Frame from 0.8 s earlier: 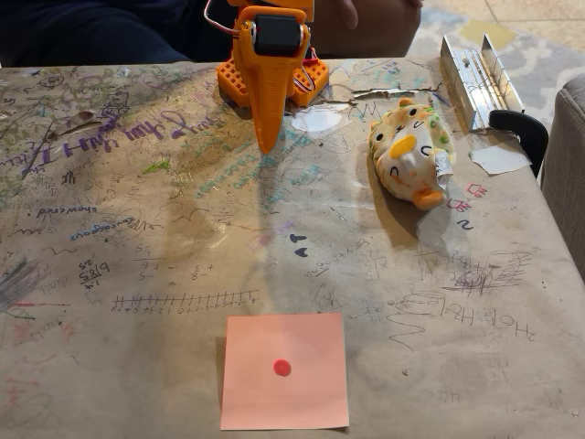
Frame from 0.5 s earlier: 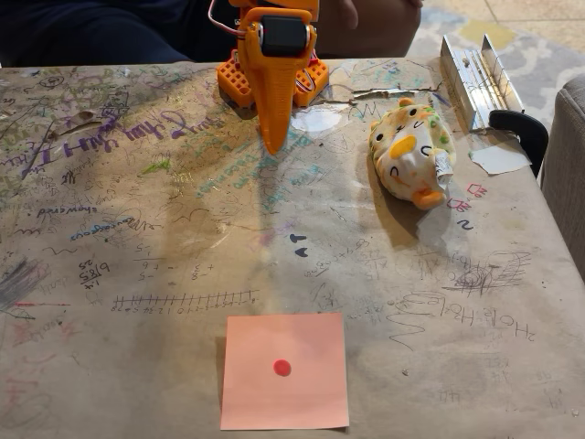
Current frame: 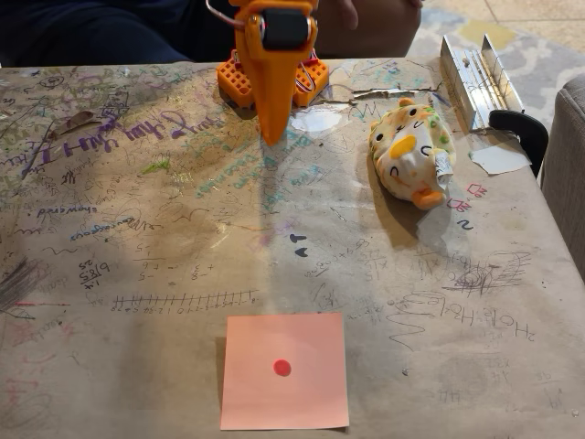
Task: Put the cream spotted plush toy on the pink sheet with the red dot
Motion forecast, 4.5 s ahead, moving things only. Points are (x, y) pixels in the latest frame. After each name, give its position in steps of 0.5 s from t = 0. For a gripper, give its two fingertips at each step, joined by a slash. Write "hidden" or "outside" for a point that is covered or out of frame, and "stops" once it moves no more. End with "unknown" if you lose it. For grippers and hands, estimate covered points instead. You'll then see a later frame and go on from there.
cream spotted plush toy: (411, 153) (411, 153) (409, 154) (407, 155) hidden hidden hidden hidden hidden (238, 322)
orange robot gripper: (272, 141)/(271, 145) (370, 88)/(438, 89) (376, 115)/(440, 115) (382, 143)/(442, 141) outside outside outside outside outside (272, 101)/(257, 110)

